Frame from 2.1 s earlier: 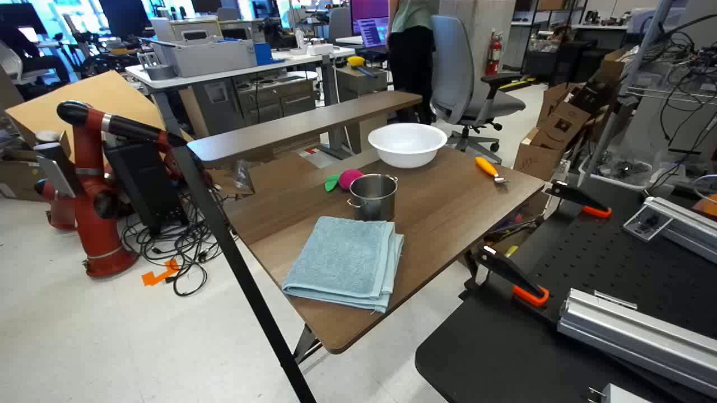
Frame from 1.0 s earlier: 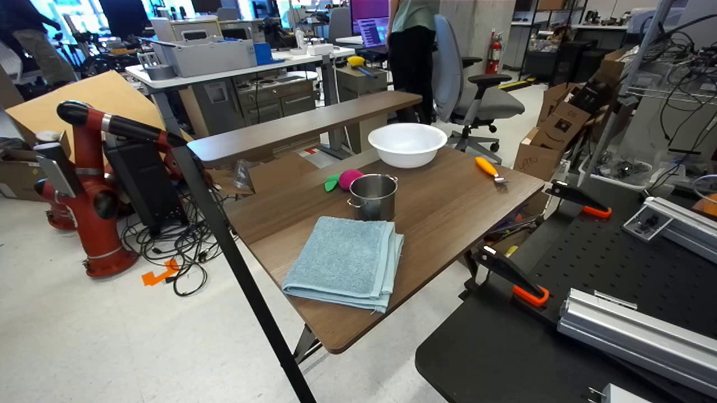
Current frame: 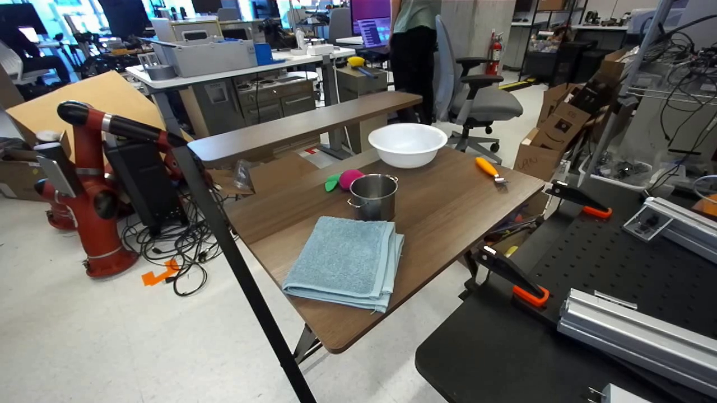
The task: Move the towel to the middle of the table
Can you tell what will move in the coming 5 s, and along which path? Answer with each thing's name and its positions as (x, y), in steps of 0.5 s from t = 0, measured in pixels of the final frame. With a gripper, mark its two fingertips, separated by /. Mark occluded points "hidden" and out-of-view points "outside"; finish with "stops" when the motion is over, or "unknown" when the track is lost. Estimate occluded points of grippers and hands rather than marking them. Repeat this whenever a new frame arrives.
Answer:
gripper: outside (463, 64)/(425, 73) (422, 145)/(383, 166) (412, 197)/(377, 225) (413, 196)/(377, 224) (414, 227)/(380, 257) (395, 244)/(359, 274) (382, 249)/(345, 278) (375, 242)/(339, 269) (371, 238)/(335, 265) (364, 228)/(328, 252)

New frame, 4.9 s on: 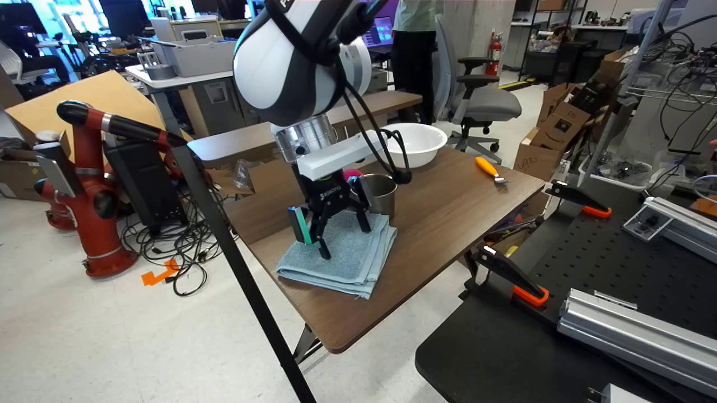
light blue folded towel: (338, 252) (337, 249) (332, 245) (330, 245) (334, 242) (341, 235) (342, 226) (336, 221) (333, 218) (329, 216) (325, 214)
gripper: (366, 231)/(330, 256) (360, 222)/(325, 246) (352, 220)/(316, 243) (338, 227)/(301, 253) (341, 230)/(304, 258) (348, 222)/(312, 247) (343, 213)/(309, 236) (336, 205)/(301, 226) (332, 202)/(297, 222) (325, 196)/(290, 214) (322, 194)/(287, 211)

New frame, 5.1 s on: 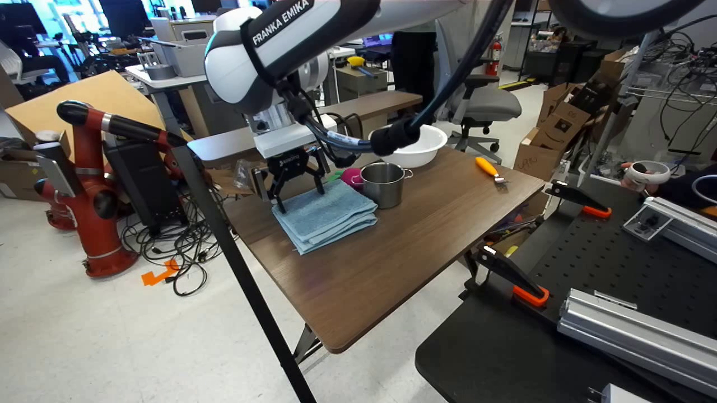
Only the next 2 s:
gripper: (321, 193)/(286, 210) (317, 192)/(282, 208) (310, 187)/(273, 203) (292, 178)/(253, 194) (292, 178)/(253, 194)

